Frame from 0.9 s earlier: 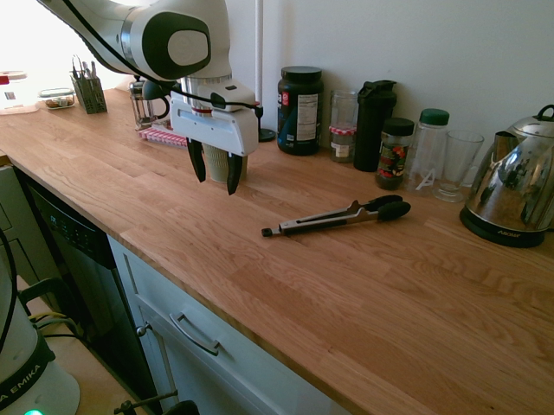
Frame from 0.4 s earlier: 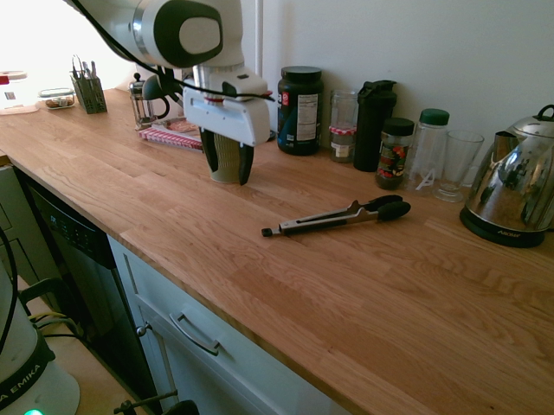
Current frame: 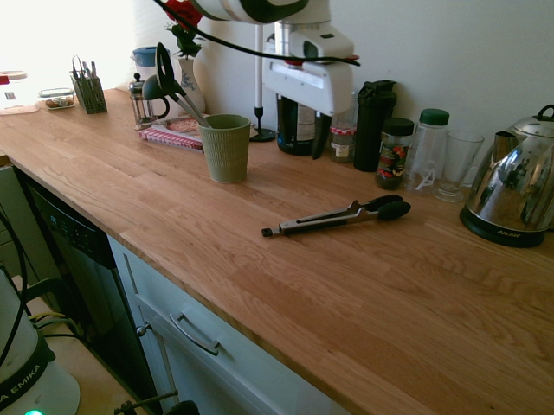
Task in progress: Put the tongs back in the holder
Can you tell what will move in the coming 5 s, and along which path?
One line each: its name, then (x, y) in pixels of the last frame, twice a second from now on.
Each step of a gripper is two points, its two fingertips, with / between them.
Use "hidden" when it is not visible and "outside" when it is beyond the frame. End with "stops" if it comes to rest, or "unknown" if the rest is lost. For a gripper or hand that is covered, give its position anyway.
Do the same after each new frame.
black and steel tongs: (345, 216) (345, 216) (349, 218) (351, 220) (351, 220) (351, 220) (350, 219) (328, 172) (298, 108) (268, 44) (252, 40)
gripper: (327, 156)/(301, 141) (353, 189)/(329, 173) (359, 203)/(335, 186) (367, 199)/(342, 181) (364, 218)/(339, 198) (363, 219)/(343, 202) (358, 218)/(349, 210) (356, 214)/(356, 213) (348, 132)/(348, 132) (281, 28)/(281, 28) (253, 31)/(253, 31)

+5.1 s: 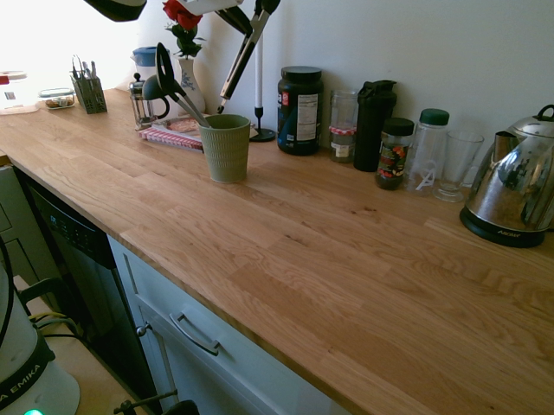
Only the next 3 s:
black and steel tongs: (250, 41) (251, 82) (252, 90) (253, 98) (251, 103) (244, 104) (244, 104)
black slotted spoon: (179, 91) (179, 91) (183, 90) (185, 90) (190, 89) (182, 88) (180, 87)
dark ladle with steel handle: (175, 99) (175, 99) (180, 99) (185, 99) (202, 97) (196, 97) (196, 97)
gripper: (253, 35)/(253, 35) (253, 72)/(253, 72) (253, 81)/(253, 81) (255, 90)/(255, 90) (253, 94)/(253, 94) (245, 92)/(243, 92) (233, 63)/(223, 63)

